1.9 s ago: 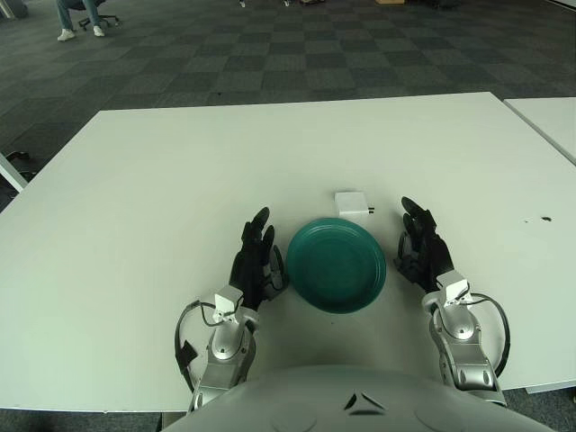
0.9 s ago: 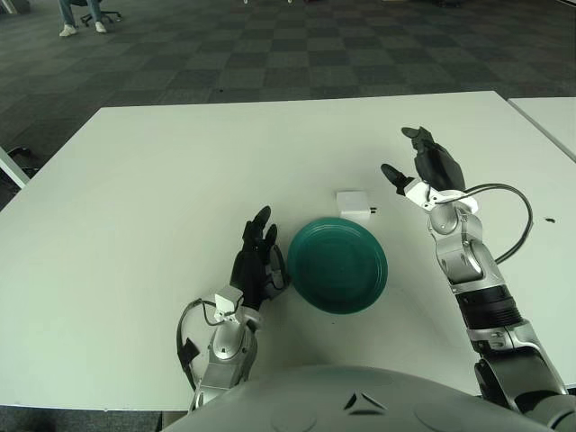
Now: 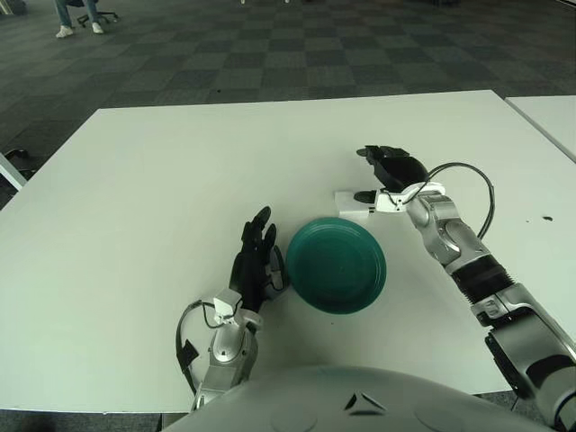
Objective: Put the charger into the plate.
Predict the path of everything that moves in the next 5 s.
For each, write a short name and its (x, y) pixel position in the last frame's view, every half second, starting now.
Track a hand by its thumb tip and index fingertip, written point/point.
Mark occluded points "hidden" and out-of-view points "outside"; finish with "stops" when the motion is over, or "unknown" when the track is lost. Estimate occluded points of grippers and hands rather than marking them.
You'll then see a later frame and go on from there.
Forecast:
right robot hand: (354, 196)/(356, 151) (355, 208)/(355, 166) (354, 202)/(353, 164) (355, 200)/(351, 162) (357, 197)/(353, 160) (360, 200)/(352, 163) (364, 205)/(350, 164) (365, 209)/(348, 165) (364, 212)/(348, 168) (364, 215)/(347, 171) (363, 217)/(347, 174)

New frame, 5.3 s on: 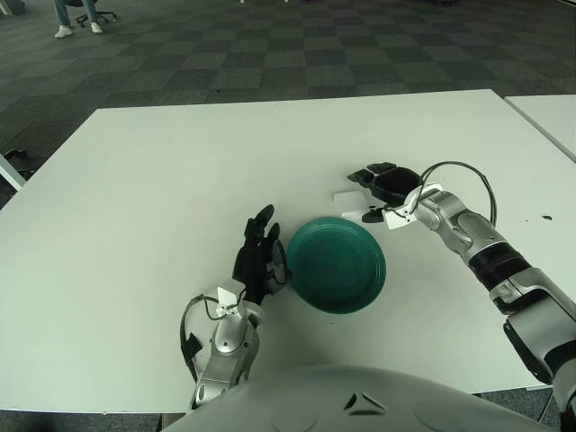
white charger: (352, 205) (351, 205) (347, 204) (343, 202) (338, 202) (333, 207) (330, 212) stops
green plate: (336, 266) (336, 266) (336, 266) (336, 266) (336, 266) (336, 271) (337, 278) stops
right robot hand: (362, 219)/(347, 176) (358, 222)/(346, 181) (352, 221)/(341, 180) (346, 218)/(336, 178) (341, 218)/(330, 179) (343, 223)/(324, 186) (350, 229)/(321, 193) (354, 229)/(323, 194) (353, 229)/(322, 194) stops

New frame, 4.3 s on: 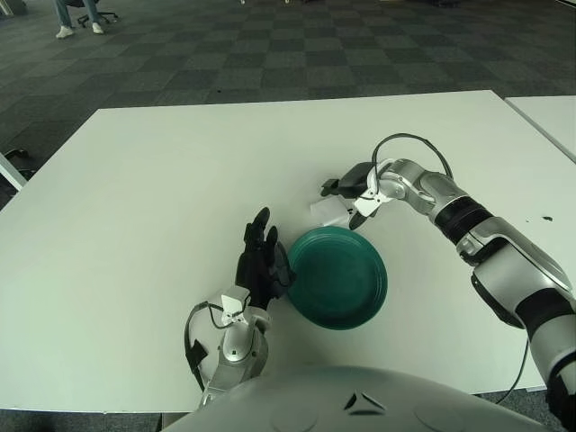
right robot hand: (351, 229)/(321, 194) (349, 228)/(321, 194) (347, 228)/(320, 194) (345, 228)/(318, 193) (344, 227)/(317, 192) (342, 227)/(315, 191) (338, 226)/(311, 190) (336, 229)/(307, 194) (337, 230)/(306, 196) (336, 230)/(306, 196) (330, 231)/(306, 198)

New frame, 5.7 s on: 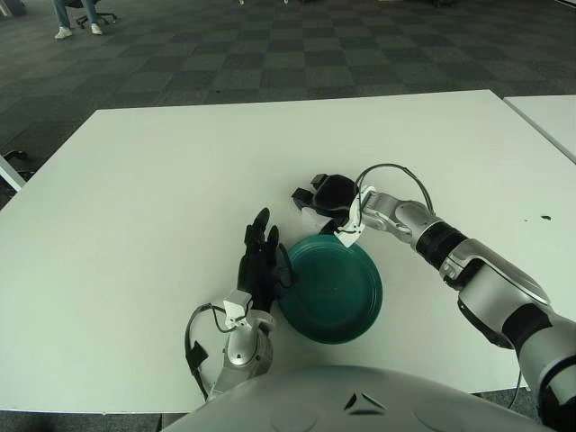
white charger: (320, 215) (317, 213) (320, 206) (332, 190) (338, 179) (327, 199) (334, 243) (337, 269) (336, 281) (331, 291) (333, 294)
left robot hand: (281, 244)/(267, 209) (276, 243)/(264, 210) (275, 242)/(263, 210) (275, 243)/(263, 209) (276, 244)/(263, 208) (275, 246)/(262, 206) (268, 242)/(256, 203) (267, 242)/(255, 203) (267, 241)/(255, 204) stops
right robot hand: (320, 233)/(300, 207) (312, 232)/(299, 202) (314, 227)/(302, 195) (328, 210)/(315, 177) (336, 200)/(322, 166) (332, 223)/(306, 189) (349, 266)/(310, 233) (357, 290)/(311, 262) (357, 301)/(310, 273) (353, 312)/(301, 281) (354, 315)/(298, 282)

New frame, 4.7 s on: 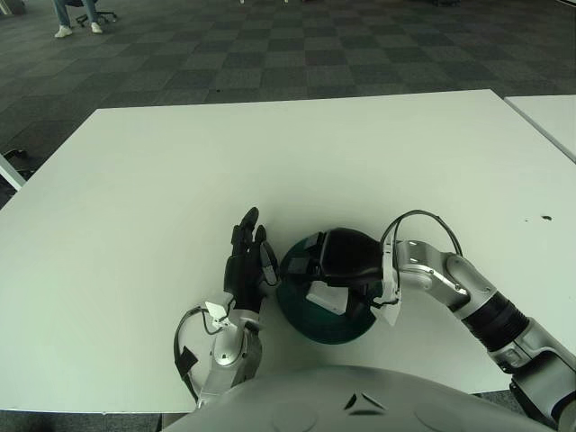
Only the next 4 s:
white charger: (328, 295) (334, 291) (327, 281) (321, 274) stops
left robot hand: (264, 241)/(256, 208) (264, 241)/(255, 208) (258, 240)/(249, 207) (248, 238)/(239, 203) (250, 238)/(241, 203) (250, 234)/(241, 198) (251, 228)/(241, 190) (251, 222)/(240, 182) (250, 208)/(239, 167)
right robot hand: (351, 316)/(297, 284) (353, 313)/(300, 279) (339, 301)/(301, 266) (327, 278)/(289, 242) (335, 256)/(302, 212) (351, 236)/(324, 195) (373, 217)/(352, 188) (394, 199)/(380, 181) (386, 199)/(376, 178)

